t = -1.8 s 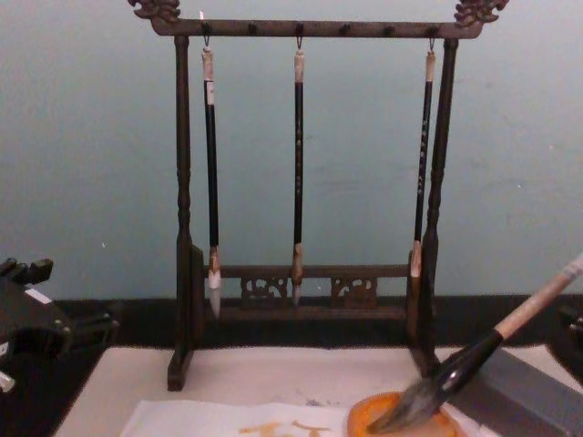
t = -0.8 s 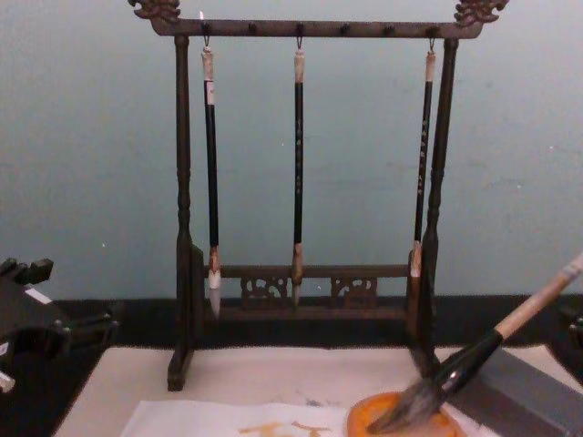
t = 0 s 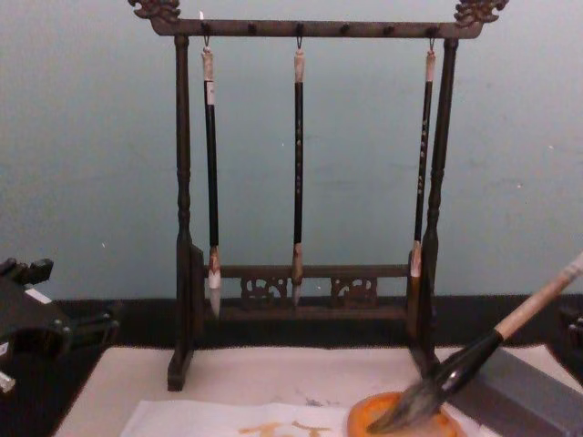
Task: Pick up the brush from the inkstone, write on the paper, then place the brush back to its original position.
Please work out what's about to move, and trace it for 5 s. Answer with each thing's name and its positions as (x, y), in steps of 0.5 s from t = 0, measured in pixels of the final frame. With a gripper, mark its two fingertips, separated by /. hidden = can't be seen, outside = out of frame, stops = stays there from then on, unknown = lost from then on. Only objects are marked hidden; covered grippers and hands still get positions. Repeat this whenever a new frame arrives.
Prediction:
robot's right gripper: (565, 309)/outside (565, 309)/outside (565, 309)/outside (566, 311)/outside (565, 310)/outside (550, 289)/outside (529, 277)/(581, 318) (510, 272)/(558, 314) (507, 272)/(554, 315) (512, 277)/(548, 309) (525, 287)/(539, 300)

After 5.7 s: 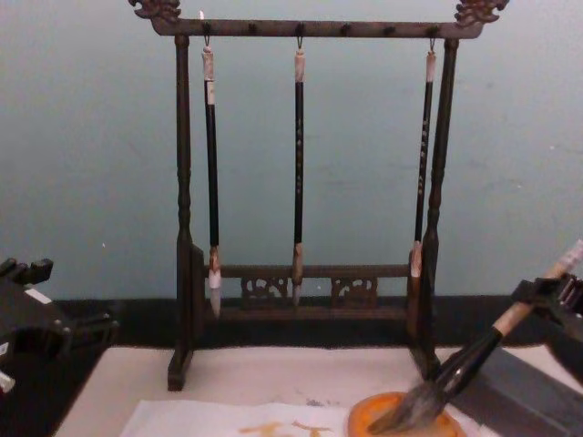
large calligraphy brush with wooden handle: (482, 342) (484, 324) (470, 279) (421, 242) (364, 239) (317, 269) (295, 297) (289, 305) (289, 313) (292, 320) (310, 323)
robot's right gripper: (528, 290)/(538, 298) (524, 264)/(533, 272) (510, 215)/(519, 222) (453, 159)/(464, 163) (372, 163)/(384, 161) (312, 203)/(324, 196) (283, 232)/(295, 223) (278, 236)/(290, 226) (279, 247)/(291, 237) (283, 252)/(295, 242) (298, 255)/(310, 245)

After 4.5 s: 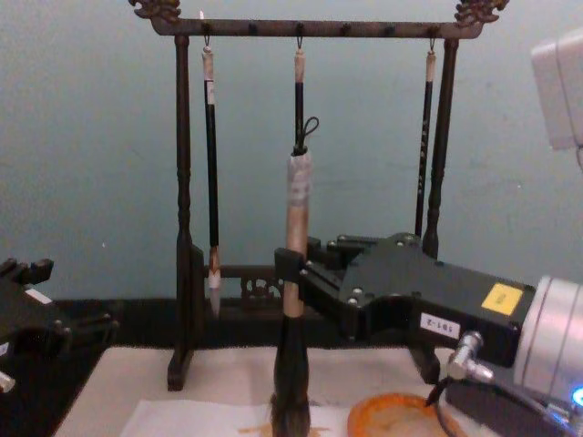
large calligraphy brush with wooden handle: (292, 320) (310, 323) (325, 322) (334, 320) (342, 320) (347, 319) (359, 290) (391, 254) (433, 260) (475, 266) (483, 292)
robot's right gripper: (283, 252)/(295, 242) (298, 255)/(310, 245) (314, 255)/(326, 244) (323, 253)/(335, 243) (331, 253)/(343, 242) (336, 255)/(347, 243) (337, 238)/(349, 227) (407, 166)/(419, 161) (507, 164)/(516, 168) (534, 197)/(541, 205) (535, 235)/(541, 245)

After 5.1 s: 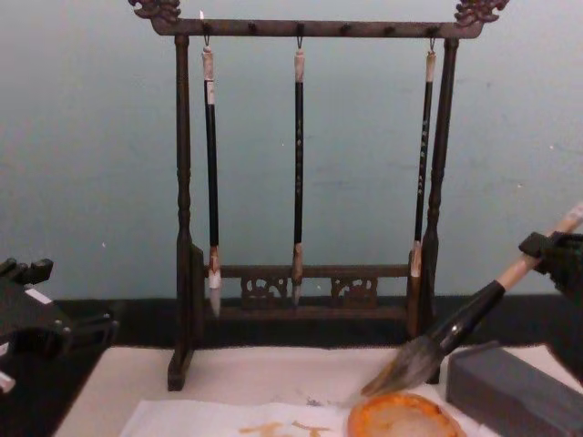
large calligraphy brush with wooden handle: (483, 298) (482, 319) (481, 334) (481, 340) (480, 343) stops
robot's right gripper: (535, 242)/(540, 252) (535, 268)/(540, 279) (533, 287)/(539, 298) (533, 295)/(538, 306) (533, 295)/(539, 306) (527, 285)/(541, 312) (521, 273)/(548, 324) (520, 271)/(549, 327) (547, 282)/(578, 340) (571, 291)/outside (525, 275)/outside

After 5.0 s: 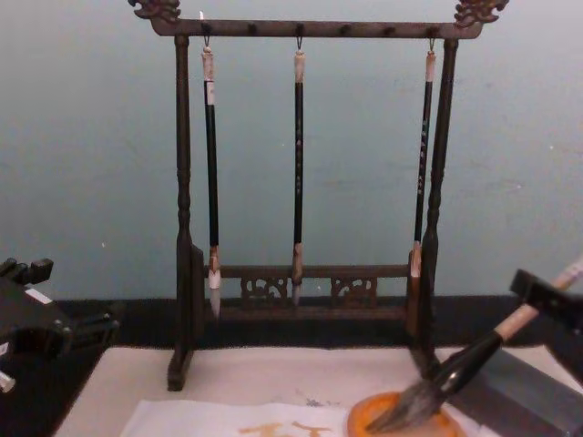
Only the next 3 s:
robot's right gripper: (525, 275)/outside (491, 299)/(571, 275) (485, 306)/(564, 274) stops

